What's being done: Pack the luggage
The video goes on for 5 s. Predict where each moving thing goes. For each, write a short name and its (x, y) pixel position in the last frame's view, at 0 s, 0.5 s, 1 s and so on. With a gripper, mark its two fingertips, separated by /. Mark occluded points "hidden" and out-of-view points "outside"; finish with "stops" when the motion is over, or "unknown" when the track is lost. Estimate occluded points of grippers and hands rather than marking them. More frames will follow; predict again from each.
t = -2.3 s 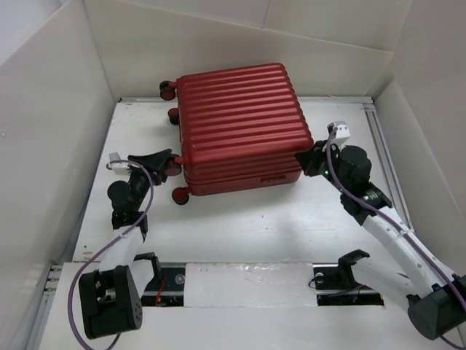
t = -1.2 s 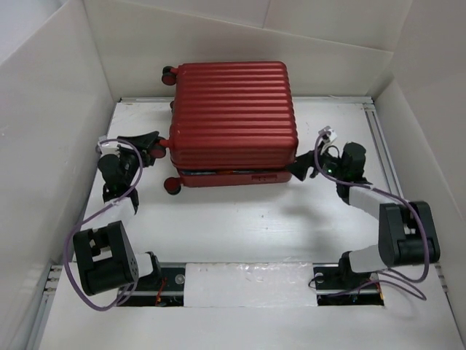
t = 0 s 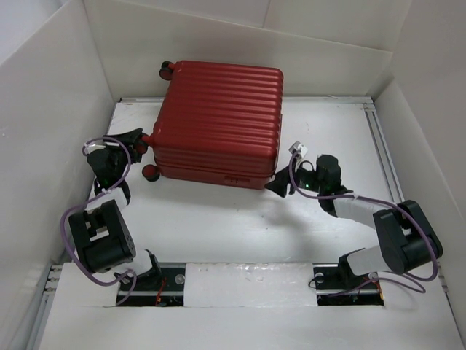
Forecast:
red hard-shell suitcase: (219, 125) (219, 125) (220, 129) (244, 128) (266, 126) (267, 129) (268, 132) (268, 132) (268, 132) (266, 131) (261, 127)
robot's left gripper: (144, 139)/(142, 129) (143, 139)/(142, 130) (141, 140)/(139, 131) (169, 142)/(168, 134) (218, 163)/(220, 156) (222, 174)/(226, 168) (194, 133)/(208, 122) (170, 136)/(180, 118) (180, 112)/(183, 97) (185, 101)/(186, 99) (174, 113)/(174, 112)
robot's right gripper: (264, 185)/(270, 177) (269, 177)/(269, 177) (248, 196)/(248, 196) (273, 180)/(273, 180) (232, 192)/(232, 192) (234, 202)/(235, 201) (244, 211)/(259, 195) (292, 162)/(316, 159) (310, 151)/(332, 150) (325, 148)/(343, 151) (307, 140)/(316, 140)

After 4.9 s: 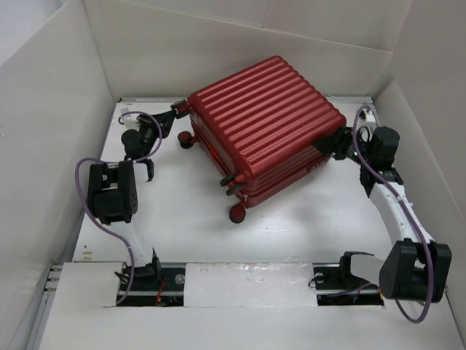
red hard-shell suitcase: (264, 129) (249, 119) (240, 115) (240, 115) (240, 116) (241, 117) (245, 127) (236, 129) (238, 128) stops
robot's left gripper: (176, 111)/(176, 110) (200, 153)/(200, 152) (167, 131)/(173, 118) (156, 115)/(157, 96) (160, 108)/(162, 89) (162, 106)/(162, 98) (176, 147)/(176, 140) (170, 158)/(174, 151) (174, 156)/(178, 150) stops
robot's right gripper: (312, 141)/(320, 141) (290, 123)/(298, 123) (288, 139)/(302, 134) (285, 175)/(299, 165) (281, 180)/(295, 168) (283, 177)/(298, 167) (280, 180)/(295, 176) (296, 173)/(306, 170) (285, 180)/(294, 176) (286, 175)/(292, 172) (288, 173)/(292, 171)

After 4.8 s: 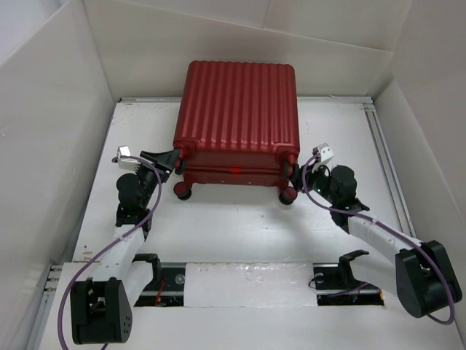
red hard-shell suitcase: (237, 125) (237, 125) (246, 123) (256, 123) (254, 126) (254, 126) (252, 124) stops
robot's left gripper: (174, 156)/(178, 150) (175, 157)/(179, 150) (207, 163)/(212, 158) (216, 170)/(223, 167) (203, 169)/(211, 165) (201, 167)/(210, 163) (198, 166)/(207, 160) (198, 166)/(208, 161) (199, 163)/(208, 159) (214, 166)/(222, 162) (211, 167)/(219, 164)
robot's right gripper: (286, 174)/(293, 170) (288, 172)/(291, 171) (251, 192)/(251, 192) (246, 185)/(246, 185) (307, 175)/(314, 176) (306, 174)/(319, 176) (296, 168)/(305, 166) (303, 163)/(303, 163) (285, 169)/(286, 169) (206, 208)/(206, 208) (264, 169)/(276, 166)

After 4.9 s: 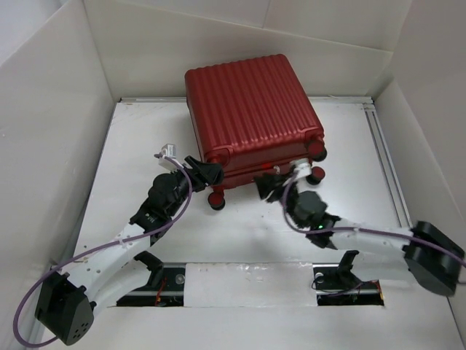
robot's right gripper: (252, 177)/(261, 174) (275, 174)/(287, 170) (270, 172)/(277, 168) (269, 169)/(269, 169) (257, 172)/(265, 168) (273, 165)/(281, 163) (264, 173)/(273, 169) (268, 170)/(270, 169) (268, 170)/(268, 170) (212, 186)/(212, 186) (208, 214)/(218, 205)

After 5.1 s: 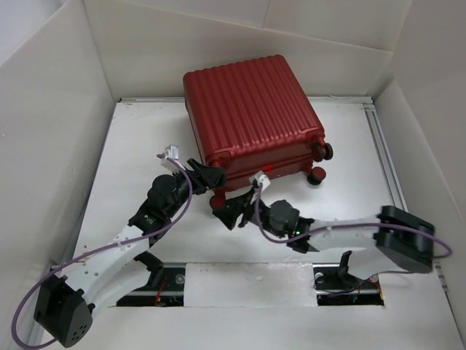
red hard-shell suitcase: (253, 123) (243, 136) (249, 132) (254, 128) (260, 125) stops
robot's left gripper: (213, 171)/(222, 168) (186, 181)/(197, 177) (217, 177)/(227, 175) (226, 173)/(250, 175) (228, 180)/(241, 181) (237, 182)/(247, 184) (235, 179)/(242, 180) (228, 205)/(236, 206) (233, 192)/(244, 192) (235, 190)/(245, 189) (236, 185)/(240, 185)
robot's right gripper: (213, 210)/(224, 201) (249, 187)/(265, 180) (255, 179)/(273, 172) (284, 168)/(304, 164) (250, 204)/(256, 197) (234, 203)/(241, 196) (238, 203)/(248, 198) (257, 185)/(268, 179) (267, 192)/(279, 187) (264, 196)/(275, 191) (263, 200)/(275, 194)

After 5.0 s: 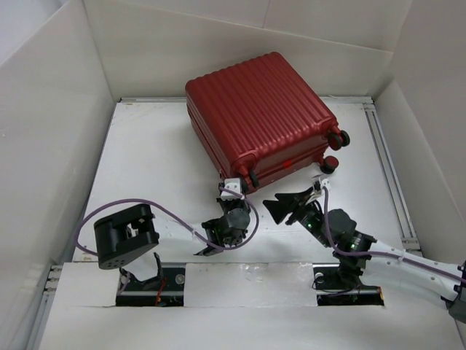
robot's left gripper: (236, 185)/(240, 185) (223, 179)/(225, 179) (228, 187)/(245, 187) (231, 179)/(247, 179) (234, 177)/(248, 178) (236, 181)/(241, 181) (234, 182)/(235, 182) (235, 187)/(246, 189) (242, 185)/(244, 186) (238, 184)/(239, 184) (231, 183)/(232, 183)
robot's right gripper: (263, 200)/(275, 194) (237, 184)/(257, 175) (235, 183)/(256, 174) (237, 181)/(258, 172) (238, 179)/(260, 172) (248, 177)/(270, 171) (248, 178)/(269, 172) (247, 179)/(269, 172) (246, 180)/(268, 172) (239, 175)/(261, 167) (240, 172)/(263, 166)

